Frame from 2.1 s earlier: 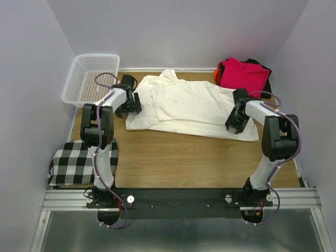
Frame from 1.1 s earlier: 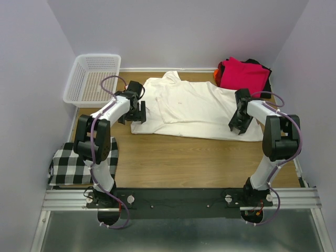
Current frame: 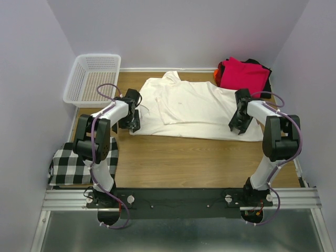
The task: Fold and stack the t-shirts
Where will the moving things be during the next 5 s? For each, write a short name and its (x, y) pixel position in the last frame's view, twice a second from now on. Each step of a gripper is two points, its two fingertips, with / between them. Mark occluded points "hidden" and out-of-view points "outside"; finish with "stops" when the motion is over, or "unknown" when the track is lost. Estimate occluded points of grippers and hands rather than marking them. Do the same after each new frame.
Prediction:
white t-shirt: (194, 110) (196, 111) (199, 113) (201, 114) stops
robot's left gripper: (117, 132)/(132, 132) (113, 129)/(128, 128) (112, 112)/(128, 108) (152, 108)/(166, 109) (168, 120)/(178, 123) (169, 126)/(177, 129) (173, 126)/(177, 128) (176, 127)/(176, 127) (182, 110)/(182, 110) (187, 109)/(187, 109) (186, 96)/(196, 103)
robot's right gripper: (233, 132)/(239, 135) (235, 132)/(240, 135) (242, 135)/(247, 138) (238, 125)/(245, 128) (237, 123)/(244, 126) (237, 126)/(244, 129) (237, 127)/(244, 130) (237, 128)/(243, 131) stops

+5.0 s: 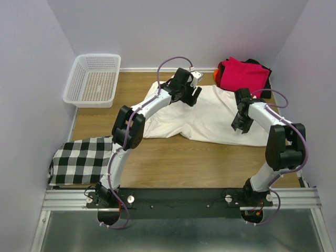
white t-shirt: (202, 113) (202, 113) (202, 113) (198, 115) (196, 120) (193, 125) stops
robot's left gripper: (186, 96)/(196, 103) (171, 95)/(185, 102) (156, 120)/(170, 124) (141, 129)/(156, 132) (133, 139)/(148, 141) (123, 147)/(139, 148) (128, 110)/(145, 109) (148, 79)/(152, 79) (163, 83)/(163, 83) (171, 85)/(179, 86) (172, 87)/(180, 87)
robot's right gripper: (237, 130)/(242, 132) (236, 131)/(242, 133) (235, 129)/(241, 132) (233, 131)/(238, 133) (230, 138)/(235, 140) (228, 143)/(234, 145) (232, 127)/(239, 130) (227, 106)/(233, 109) (223, 101)/(230, 104) (222, 104)/(229, 108) (222, 110)/(229, 113)

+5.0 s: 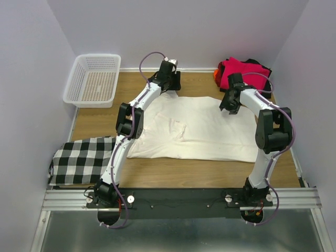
robot's left gripper: (172, 87)/(180, 87) (171, 89)/(177, 89) (172, 89)/(172, 89) (171, 88)/(171, 88) (173, 75)/(173, 75) (168, 78)/(172, 78) (152, 92)/(155, 92) (144, 111)/(146, 111) (138, 105)/(141, 105) (131, 99)/(133, 99) (132, 92)/(134, 92)
robot's right gripper: (222, 110)/(229, 113) (222, 111)/(227, 114) (223, 112)/(228, 114) (224, 114)/(227, 116) (224, 115)/(227, 116) (223, 113)/(229, 116) (205, 113)/(212, 115) (180, 112)/(187, 112) (164, 125)/(171, 122) (171, 135)/(177, 132) (172, 138)/(178, 135)

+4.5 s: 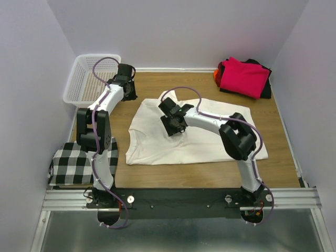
robot's left gripper: (131, 99)/(133, 99) (132, 92)/(134, 92) (133, 90)/(135, 90) (136, 88)/(138, 87) (145, 89)/(147, 89) (156, 89)/(158, 89) (155, 94)/(160, 94) (156, 95)/(156, 95) (154, 77)/(155, 77) (151, 88)/(159, 88) (151, 98)/(157, 98)
robot's right gripper: (171, 135)/(177, 132) (172, 138)/(178, 135) (173, 129)/(181, 126) (176, 121)/(184, 118) (182, 109)/(190, 108) (189, 104)/(197, 104) (188, 107)/(196, 107) (189, 108)/(197, 107) stops

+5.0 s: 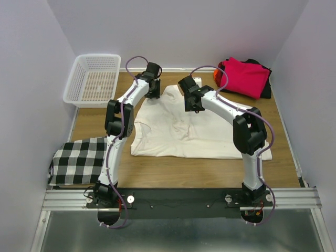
white t-shirt: (198, 126) (198, 126) (193, 121) (193, 122) (193, 123) (193, 124) (193, 122) (193, 120) (193, 119) (192, 121) (192, 124)
robot's left gripper: (152, 98)/(156, 98) (153, 99)/(153, 99) (152, 81)/(152, 81) (147, 103)/(147, 103) (148, 111)/(148, 111) (148, 110)/(148, 110) (149, 108)/(149, 108) (151, 87)/(151, 87) (151, 79)/(151, 79) (146, 94)/(146, 94) (141, 110)/(146, 109)
robot's right gripper: (190, 110)/(198, 109) (191, 109)/(199, 109) (191, 109)/(199, 109) (206, 103)/(214, 103) (228, 101)/(236, 103) (236, 100)/(244, 104) (239, 106)/(239, 106) (241, 104)/(241, 104) (248, 94)/(248, 94) (249, 107)/(249, 107) (245, 125)/(245, 125)

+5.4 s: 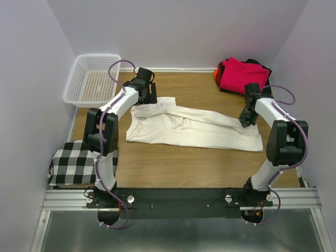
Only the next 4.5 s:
white t-shirt: (191, 126) (191, 126) (191, 126) (191, 126) (191, 125) (190, 121) (190, 117) (190, 114) (189, 111) (188, 116)
robot's left gripper: (138, 104)/(153, 103) (140, 96)/(154, 95) (141, 100)/(146, 99) (142, 99)/(144, 99) (144, 98)/(144, 98) (143, 81)/(143, 81) (143, 63)/(143, 63) (150, 55)/(150, 55) (151, 49)/(151, 49) (150, 59)/(150, 59)
robot's right gripper: (244, 126)/(244, 126) (244, 126)/(244, 126) (244, 127)/(244, 127) (244, 127)/(244, 127) (244, 127)/(244, 127) (245, 117)/(245, 117) (248, 103)/(248, 103) (248, 104)/(248, 104) (247, 104)/(247, 104) (240, 123)/(240, 123)

